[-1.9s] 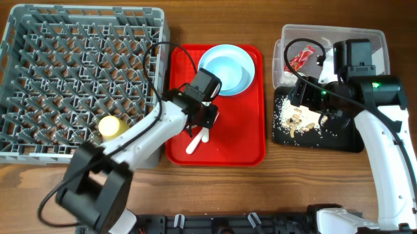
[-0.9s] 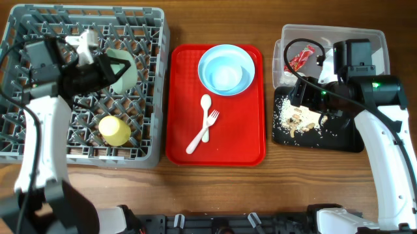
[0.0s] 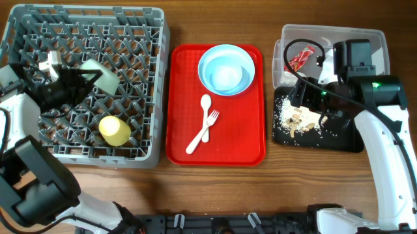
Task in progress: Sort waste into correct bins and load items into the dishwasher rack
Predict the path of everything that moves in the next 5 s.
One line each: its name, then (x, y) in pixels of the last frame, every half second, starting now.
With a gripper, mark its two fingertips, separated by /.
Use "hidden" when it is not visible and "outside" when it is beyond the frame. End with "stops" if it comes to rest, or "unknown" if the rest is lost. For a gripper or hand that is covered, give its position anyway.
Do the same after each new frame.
pale green bowl: (101, 77) (98, 88) (97, 92) hidden (96, 92) stops
light blue bowl: (223, 73) (223, 73) (223, 73) (223, 73) (223, 73) (223, 73) (223, 73) (223, 73) (222, 62) (152, 42) (126, 43)
robot's left gripper: (101, 76)/(102, 74) (93, 103)/(96, 81) (81, 94)/(93, 73) (152, 70)/(182, 67) (204, 33)/(236, 38) (231, 65)/(258, 74) (234, 77)/(245, 80) (236, 81)/(236, 81) (230, 69)/(230, 69) (165, 33)/(165, 33) (132, 33)/(132, 33)
robot's right gripper: (290, 96)/(312, 103) (290, 96)/(312, 103) (290, 96)/(312, 103) (301, 96)/(333, 109) (309, 98)/(341, 112) stops

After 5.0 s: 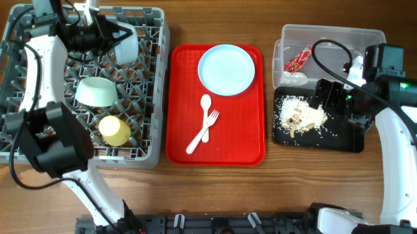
light blue bowl: (126, 43) (112, 45) (107, 52) (102, 59) stops
robot's left gripper: (132, 33)/(132, 33) (113, 40)/(114, 35) (98, 60)/(105, 44) (75, 68)/(85, 45) (101, 67)/(125, 48) (163, 86)/(197, 84) (181, 128)/(212, 132) (186, 140)/(207, 147) (189, 138)/(201, 142) (198, 142)/(203, 144) (200, 144)/(201, 144)

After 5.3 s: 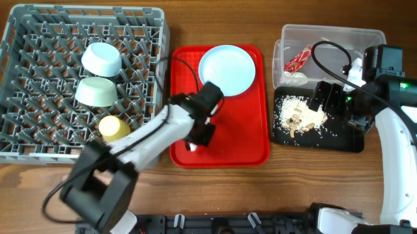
white plastic fork: (203, 129) hidden (150, 89) (153, 92) stops
robot's left gripper: (197, 136)/(198, 137) (160, 97)/(162, 97) (142, 96)/(148, 96) (144, 94)/(159, 93) (194, 93)/(221, 94) (197, 100)/(222, 99) (196, 100)/(220, 100) (199, 99)/(223, 100) (199, 99)/(222, 101) (203, 101)/(216, 102) (203, 101)/(215, 102)

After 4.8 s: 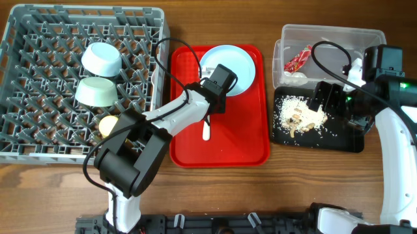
white plastic spoon: (207, 116) (207, 116) (206, 118) (194, 115) (168, 96) (162, 78) (182, 61) (190, 54) stops
robot's left gripper: (203, 101)/(215, 102) (204, 101)/(214, 102) (205, 102)/(213, 102) (198, 103)/(207, 104) (147, 74)/(155, 73) (138, 80)/(144, 78) (139, 82)/(149, 80) (156, 79)/(177, 75) (163, 26)/(196, 18) (179, 34)/(206, 26) (187, 54)/(211, 47)

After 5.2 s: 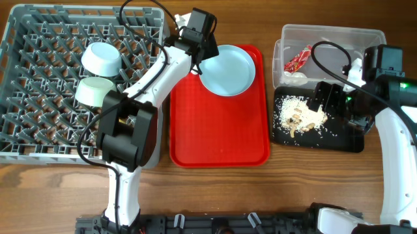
white plastic spoon: (190, 54) (190, 54) (190, 54) (188, 56) (186, 59) (170, 65) (147, 75) (144, 86) (148, 102) stops
robot's left gripper: (186, 52)/(210, 45) (180, 59)/(205, 50) (179, 59)/(200, 51) (188, 58)/(192, 56) (187, 62)/(188, 62) (171, 61)/(172, 61) (141, 76)/(143, 76) (145, 89)/(146, 89) (138, 89)/(156, 90) (155, 75)/(181, 77) (221, 55)/(249, 67)

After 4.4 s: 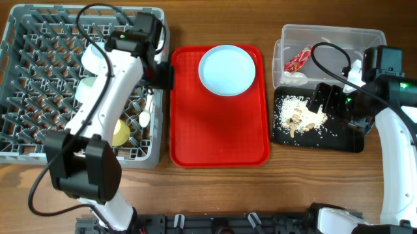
light blue plate: (227, 70) (227, 70) (224, 72) (213, 78) (199, 79) (183, 73) (167, 66) (155, 58) (151, 60) (153, 66) (154, 66)
robot's left gripper: (147, 82)/(172, 83) (214, 53)/(243, 64) (236, 77)/(257, 87) (238, 95)/(238, 95) (231, 97)/(231, 97) (228, 88)/(228, 88) (191, 58)/(191, 58) (155, 44)/(155, 44) (152, 50)/(152, 50) (130, 53)/(155, 45) (96, 96)/(128, 79)
robot's right gripper: (308, 104)/(341, 118) (314, 105)/(348, 119) (315, 106)/(349, 120) (315, 106)/(349, 120) (315, 106)/(349, 120) (315, 106)/(349, 120) (315, 106)/(349, 120) (315, 106)/(349, 120) (315, 106)/(349, 120) (312, 95)/(345, 108) (290, 80)/(323, 84)

